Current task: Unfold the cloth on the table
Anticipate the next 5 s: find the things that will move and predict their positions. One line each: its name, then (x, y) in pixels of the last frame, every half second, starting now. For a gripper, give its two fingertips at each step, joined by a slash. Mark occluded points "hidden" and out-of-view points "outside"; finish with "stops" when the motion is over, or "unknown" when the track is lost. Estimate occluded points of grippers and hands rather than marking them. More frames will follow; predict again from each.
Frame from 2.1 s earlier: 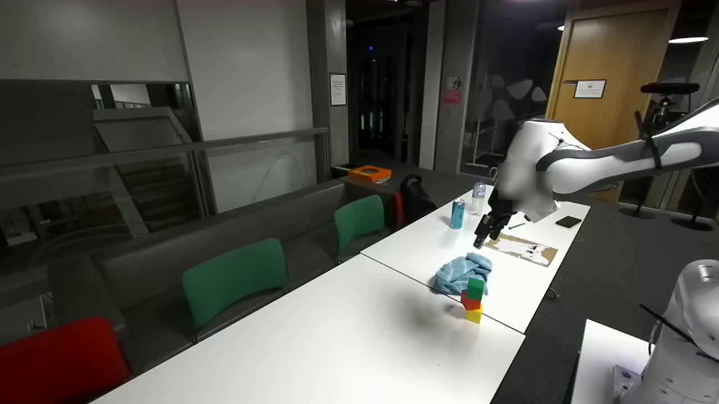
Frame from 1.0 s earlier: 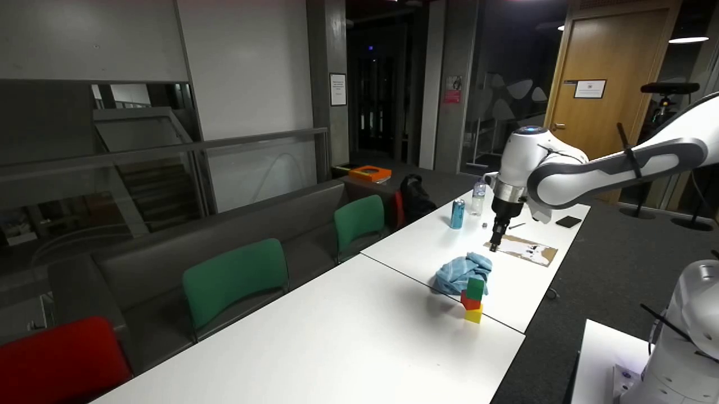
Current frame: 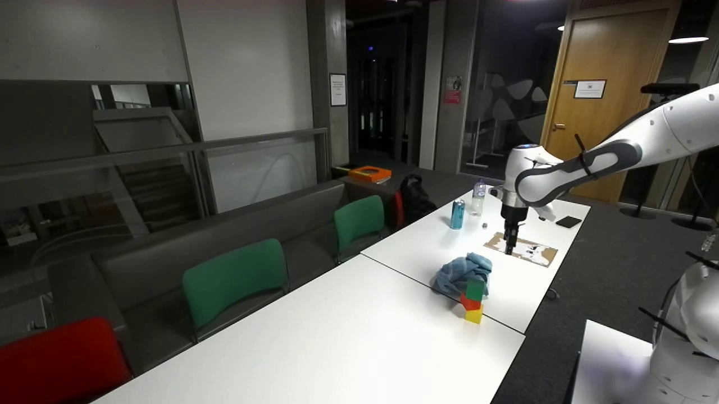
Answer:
gripper: (506, 240)/(507, 254) (506, 240)/(507, 253) (502, 245)/(502, 257) (493, 259)/(485, 264) (497, 266)/(481, 264) (508, 274)/(490, 267) (510, 278)/(492, 271) (508, 278)/(491, 271) (504, 276)/(488, 268) (502, 276)/(487, 268) (494, 278)/(480, 271)

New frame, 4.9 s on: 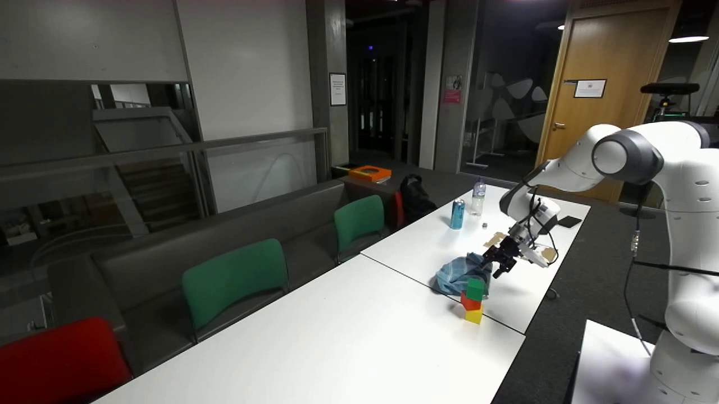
gripper: (495, 278)/(481, 270) (489, 278)/(478, 272) (486, 280)/(477, 274) (483, 280)/(476, 273) (482, 280)/(477, 272) (481, 287)/(477, 278) (478, 288)/(476, 284) (479, 281)/(479, 281) (487, 255)/(486, 254) (483, 244)/(483, 244) (479, 246)/(479, 245)

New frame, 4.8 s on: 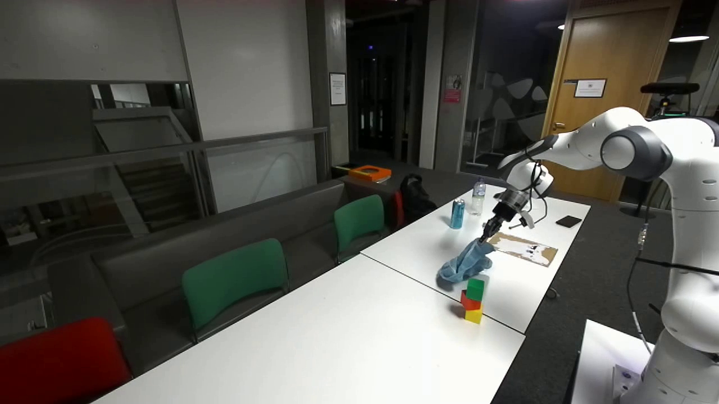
blue cloth: (467, 263) (465, 262) (463, 261) (462, 258) (463, 258) (465, 260) (465, 263) (466, 264) (466, 264) (464, 275) (463, 284)
gripper: (481, 245)/(481, 245) (474, 243)/(474, 243) (469, 237)/(468, 237) (470, 229)/(469, 229) (477, 224)/(476, 224) (477, 231)/(476, 231) stops

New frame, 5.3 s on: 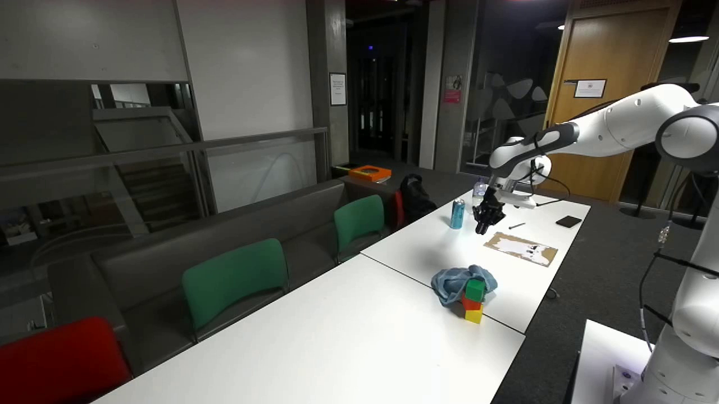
gripper: (481, 234)/(478, 234) (496, 246)/(482, 247) (509, 254)/(496, 262) (505, 252)/(499, 263) (499, 253)/(498, 265) (500, 256)/(499, 268) (489, 259)/(489, 272) (480, 262)/(481, 276) (475, 264)/(477, 278) (471, 271)/(472, 279) (471, 275)/(471, 276)

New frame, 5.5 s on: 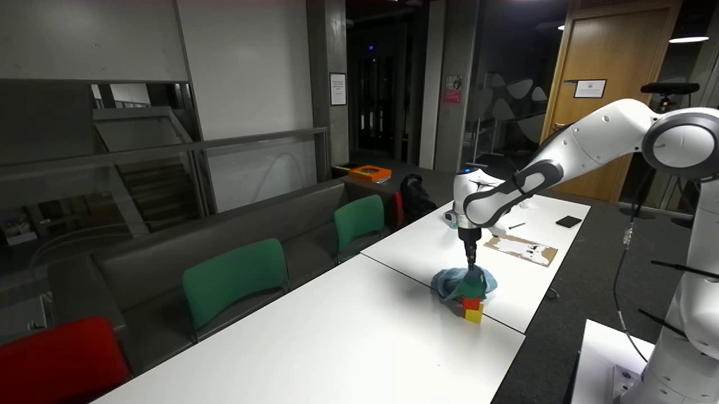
blue cloth: (463, 284) (470, 272) (484, 264) (496, 266) (498, 266) (498, 263) (497, 260) (502, 260) (513, 265) (514, 260) (514, 247)
gripper: (471, 269)/(471, 270) (476, 246)/(476, 247) (495, 218)/(495, 219) (512, 216)/(511, 217) (511, 219)/(510, 220) (509, 221)/(508, 222) (508, 211)/(507, 211) (518, 209)/(517, 208) (526, 214)/(525, 213) (524, 210)/(523, 209) (529, 195)/(527, 194)

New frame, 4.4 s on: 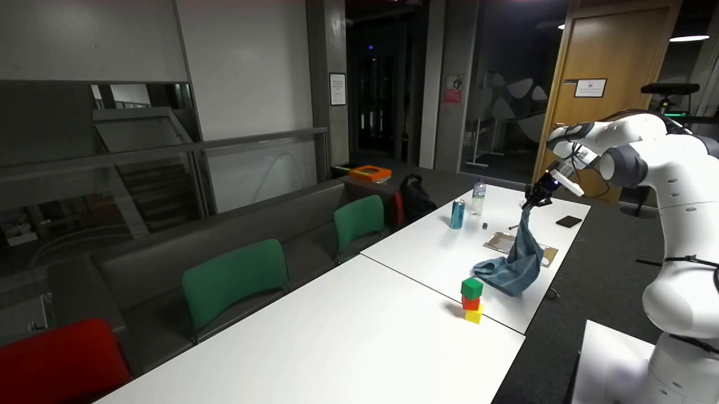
blue cloth: (515, 263) (514, 249) (517, 238) (527, 233) (538, 229) (559, 228) (555, 231) (550, 236) (539, 237) (527, 240) (514, 245)
gripper: (525, 212)/(524, 211) (526, 198)/(525, 198) (542, 179)/(541, 178) (552, 169)/(551, 168) (561, 164)/(561, 163) (574, 159)/(574, 158) (572, 164)/(571, 162) (553, 172)/(553, 171) (530, 175)/(529, 174) (518, 172)/(517, 171) (506, 176)/(504, 174)

